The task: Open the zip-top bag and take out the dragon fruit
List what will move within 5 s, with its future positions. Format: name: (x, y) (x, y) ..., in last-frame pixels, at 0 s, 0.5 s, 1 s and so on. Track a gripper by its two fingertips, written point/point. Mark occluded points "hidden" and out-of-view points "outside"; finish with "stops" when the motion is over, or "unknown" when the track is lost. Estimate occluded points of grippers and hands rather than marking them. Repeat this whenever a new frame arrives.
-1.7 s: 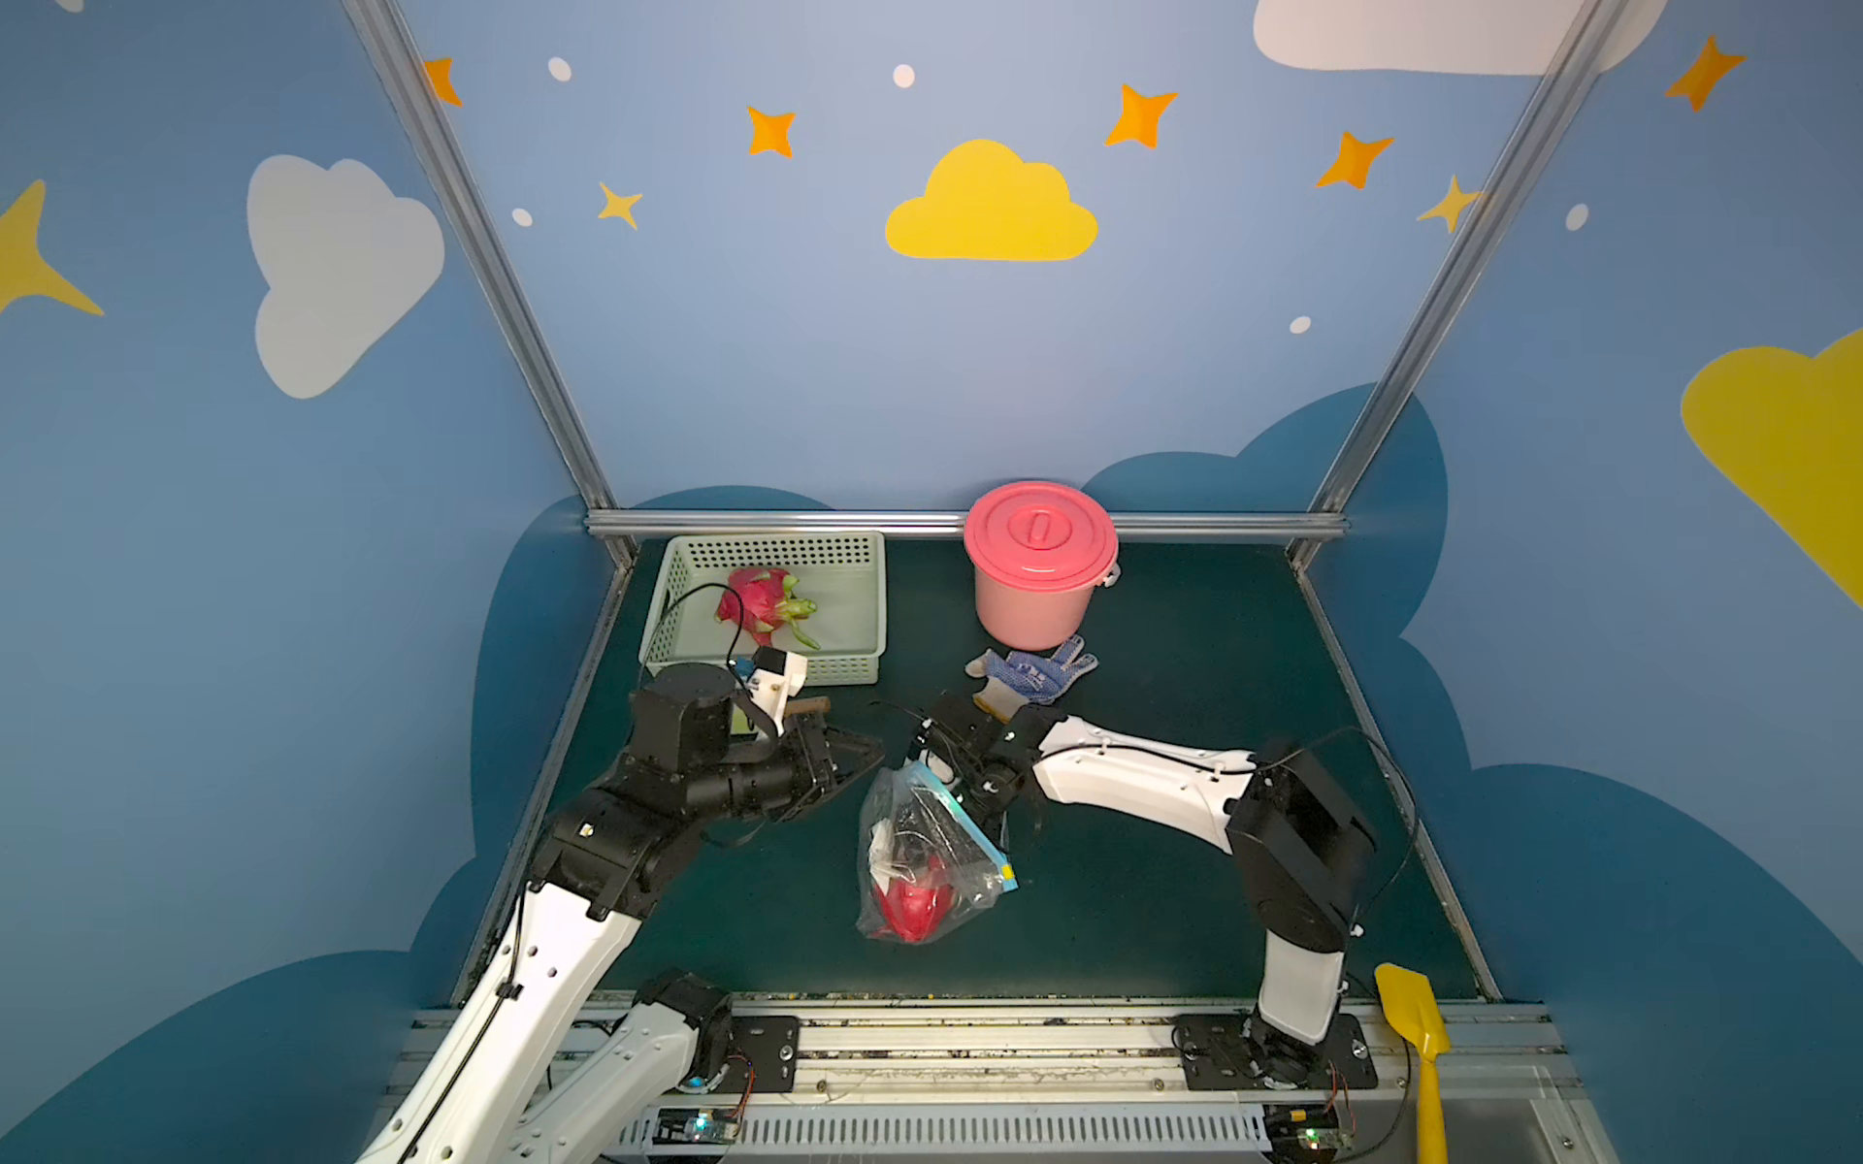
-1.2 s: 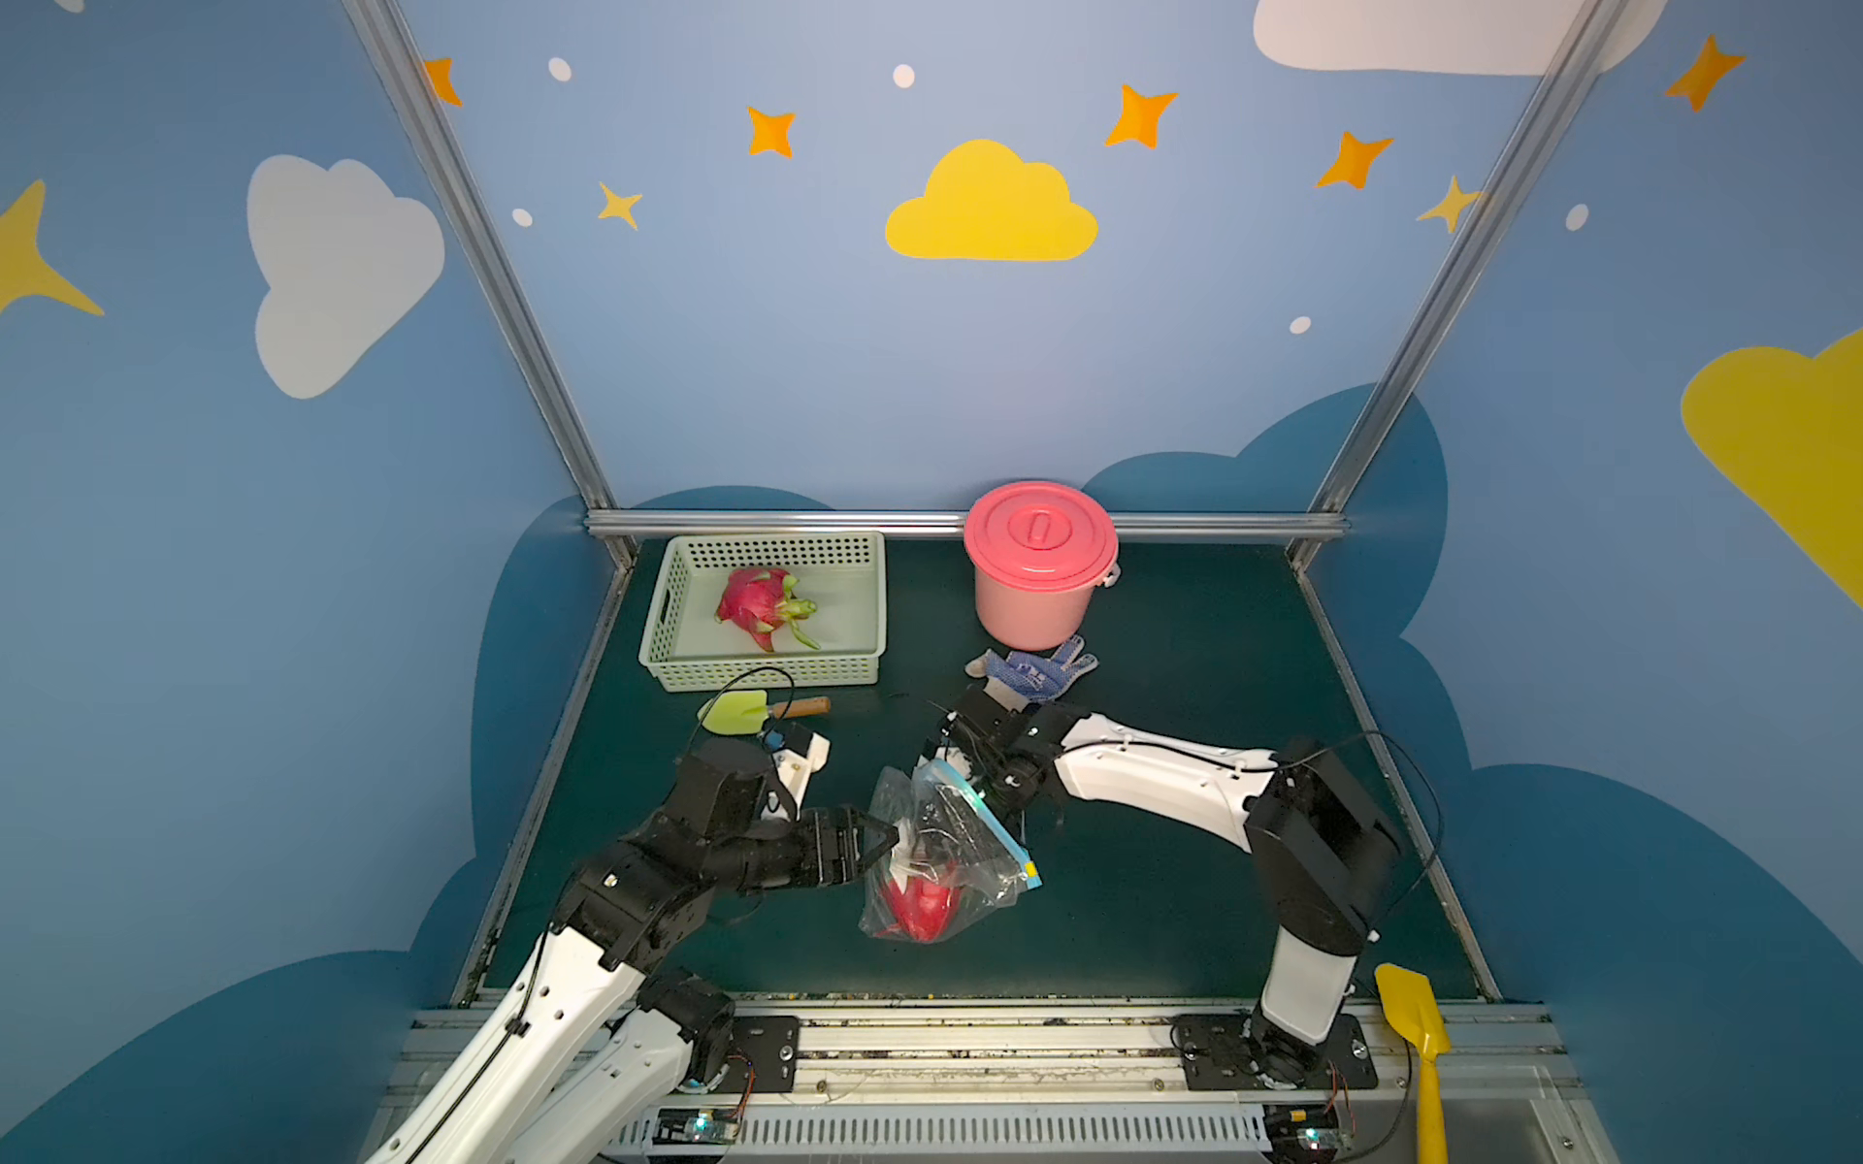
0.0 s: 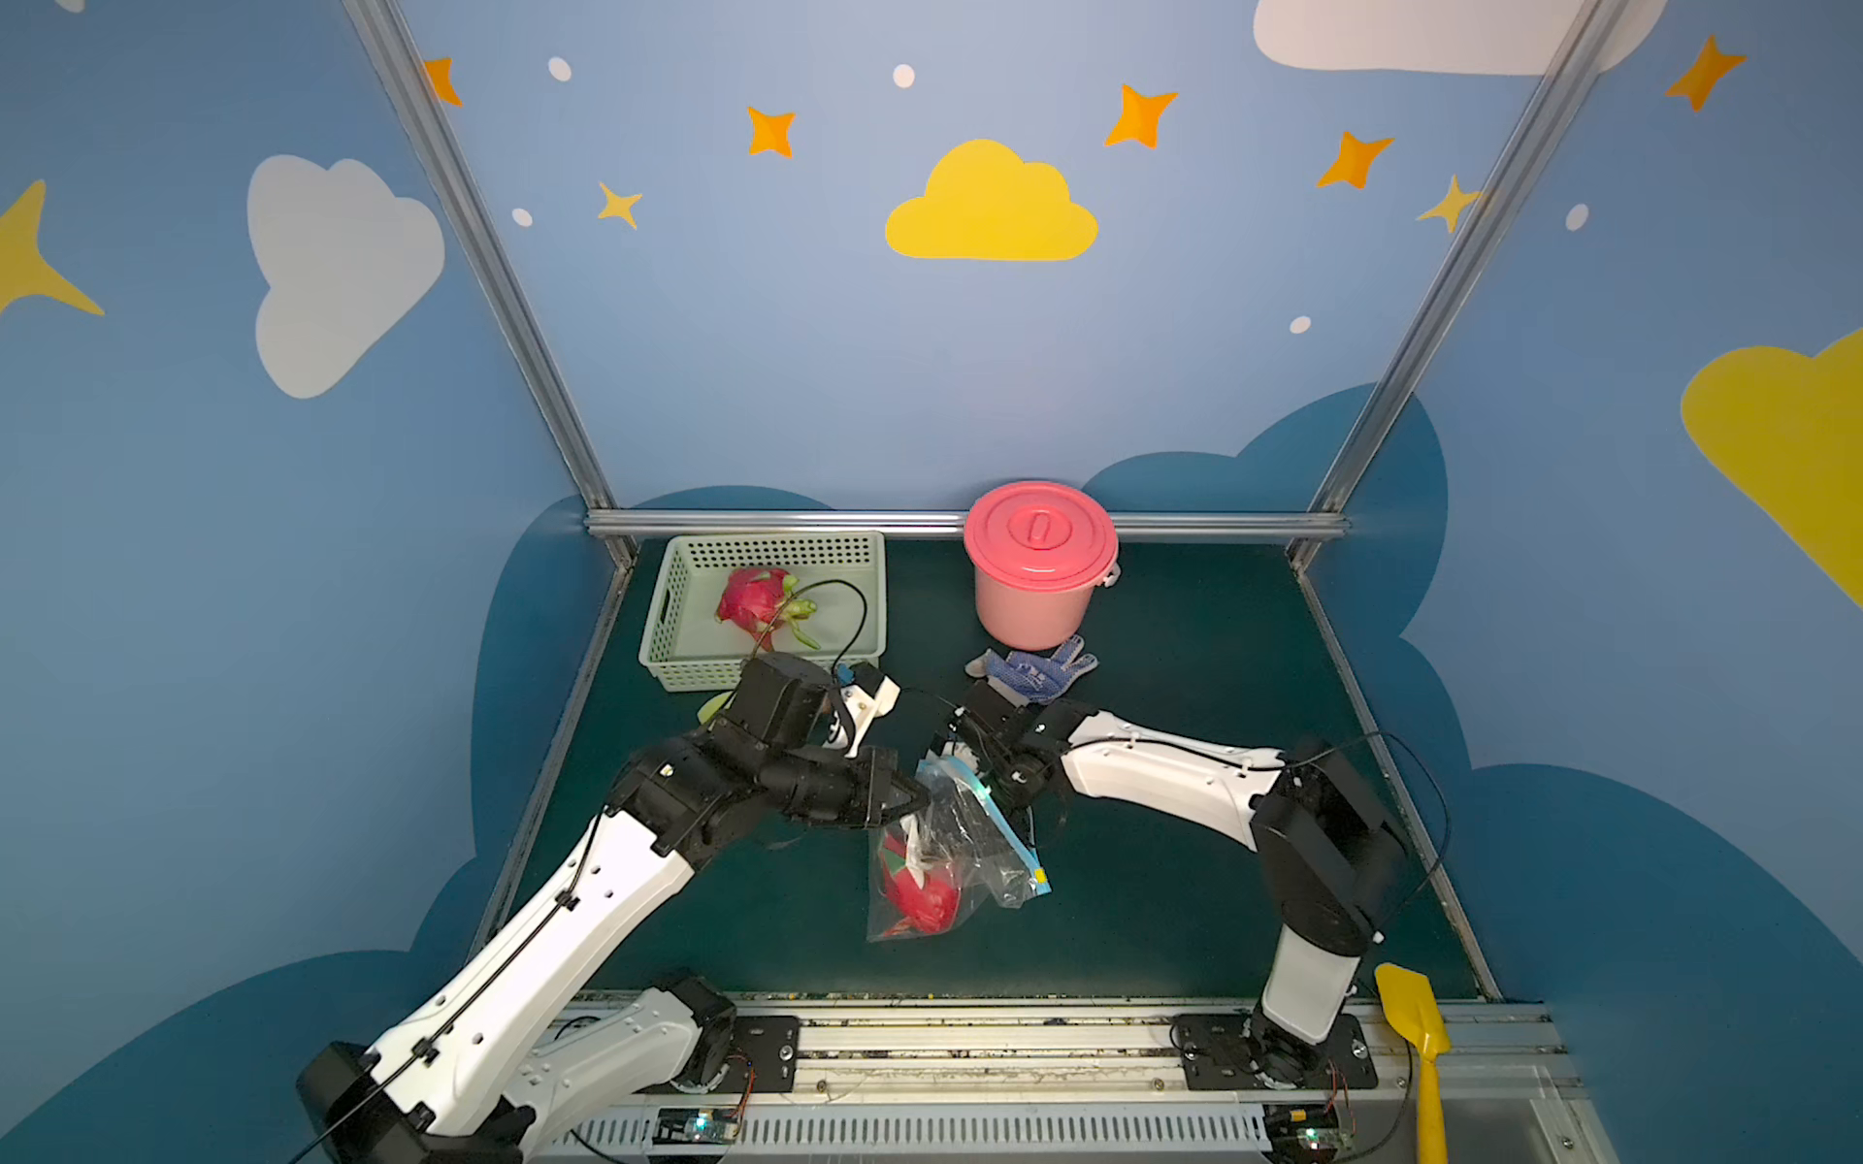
clear zip-top bag: (949, 847) (936, 850) (916, 855) (940, 858) (1028, 806) (1035, 779) (1041, 767) (1047, 744) (1036, 757) (1022, 778) (1014, 799)
red dragon fruit: (923, 885) (914, 894) (897, 901) (923, 908) (987, 844) (999, 817) (1008, 807) (1047, 769) (1049, 775) (1039, 794) (1031, 814)
left gripper: (931, 794)/(923, 806) (870, 838)/(857, 857) (843, 869)/(829, 892) (853, 847)/(838, 870) (870, 739)/(859, 771) (967, 686)/(958, 698) (973, 673)/(966, 682) (927, 670)/(922, 679) (917, 687)/(907, 704) (917, 709)/(902, 737) (943, 737)/(926, 765)
right gripper: (931, 832)/(967, 858) (915, 841)/(952, 864) (886, 847)/(924, 865) (914, 853)/(952, 870) (1010, 803)/(1036, 841) (1022, 774)/(1046, 814) (1029, 759)/(1050, 800) (1056, 740)/(1065, 769) (1058, 747)/(1066, 775) (1052, 760)/(1064, 791) (1046, 771)/(1064, 803)

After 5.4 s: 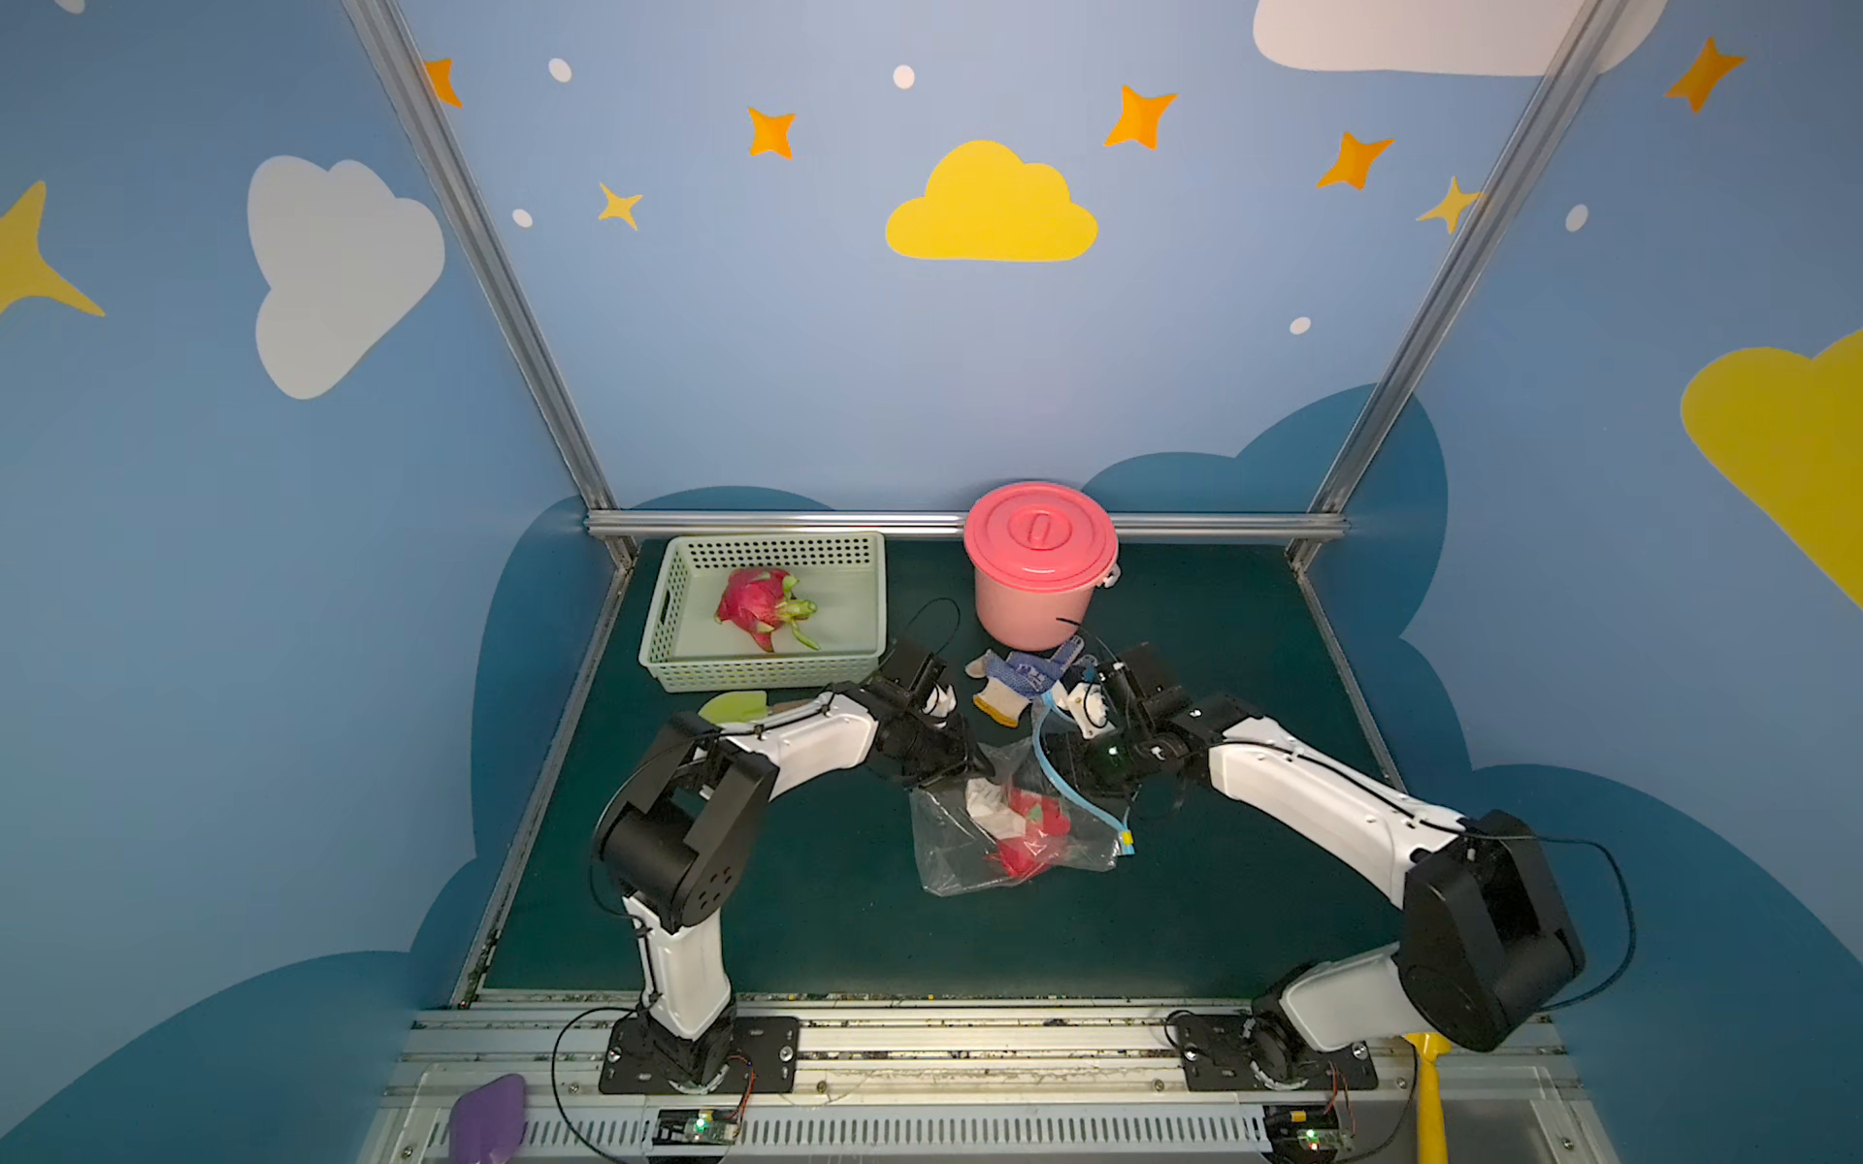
red dragon fruit: (1028, 829) (1029, 841) (1042, 844) (1090, 793) (1146, 699) (992, 609) (857, 581) (806, 620) stops
left gripper: (990, 765)/(975, 780) (975, 801)/(960, 812) (968, 808)/(953, 819) (967, 809)/(952, 821) (967, 809)/(952, 821) (894, 759)/(881, 776) (834, 726)/(823, 748) (798, 728)/(790, 755) (759, 739)/(760, 768) (743, 747)/(749, 769) (761, 732)/(767, 756)
right gripper: (1042, 777)/(1065, 809) (1031, 793)/(1059, 815) (1027, 794)/(1054, 822) (1072, 753)/(1093, 785) (1145, 680)/(1155, 706) (992, 585)/(1003, 613) (869, 541)/(887, 567) (884, 542)/(921, 578) (1049, 581)/(1076, 629) (1194, 699)/(1192, 733) (1178, 707)/(1180, 740)

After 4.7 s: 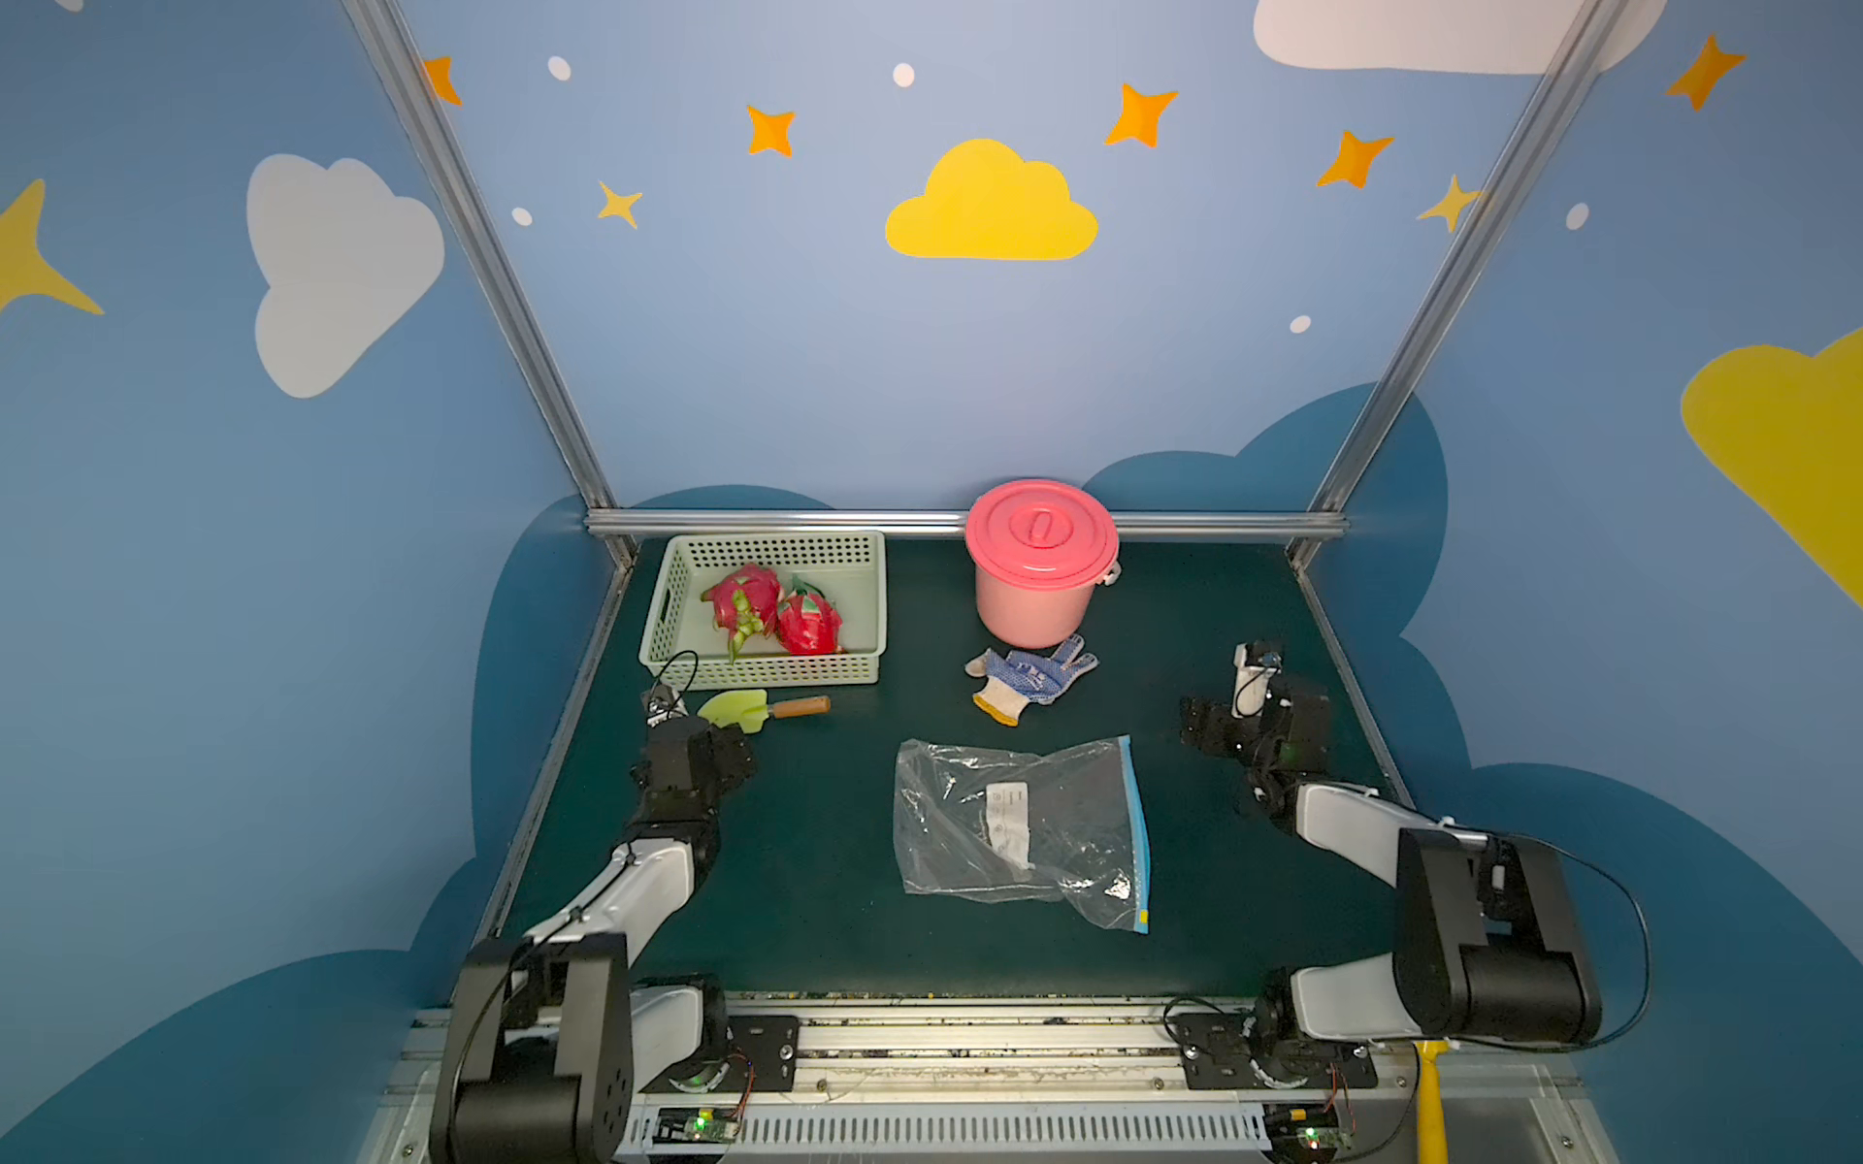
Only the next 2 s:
left gripper: (748, 745)/(754, 765) (772, 721)/(778, 748) stops

